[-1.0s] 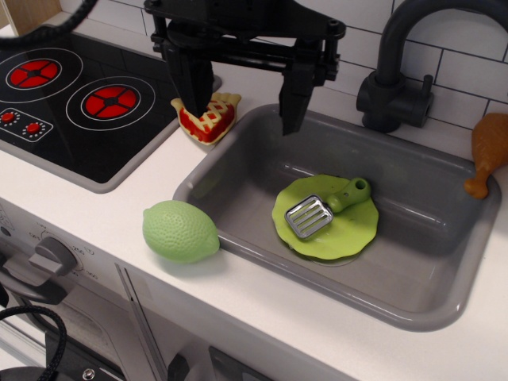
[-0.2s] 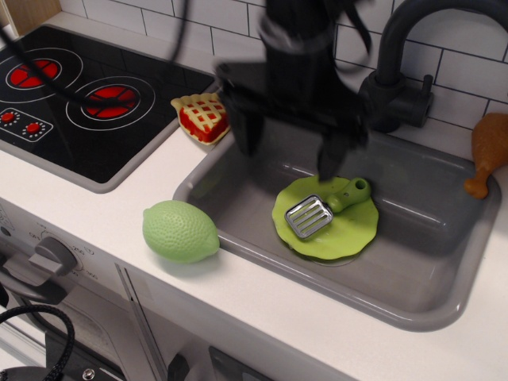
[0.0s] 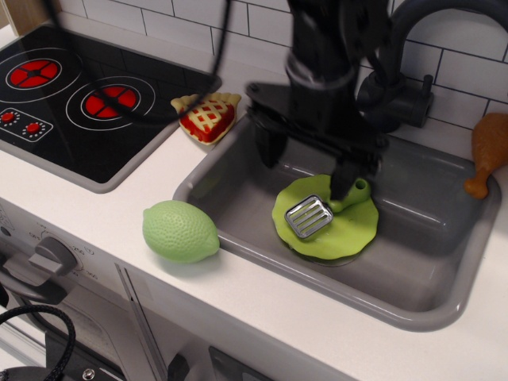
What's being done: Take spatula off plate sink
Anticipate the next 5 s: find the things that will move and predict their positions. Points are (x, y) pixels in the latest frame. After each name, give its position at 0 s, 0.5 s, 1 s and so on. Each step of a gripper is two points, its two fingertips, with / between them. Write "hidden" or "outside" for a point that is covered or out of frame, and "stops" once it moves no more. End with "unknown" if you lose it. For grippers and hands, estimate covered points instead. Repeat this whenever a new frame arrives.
green-handled slotted spatula: (326, 208) (326, 208) (326, 208) (326, 208) (326, 208) (327, 203) (329, 195) (347, 220) (382, 260) (395, 269) (395, 270)
black robot gripper: (270, 167)/(338, 198) (298, 175)/(350, 209) (309, 179)/(356, 210) (316, 188)/(362, 221) (321, 190)/(366, 224) (330, 190)/(361, 214) (331, 182)/(357, 199) (344, 205)/(374, 220) (375, 245)/(408, 259) (367, 243)/(421, 257) (351, 198)/(425, 210)

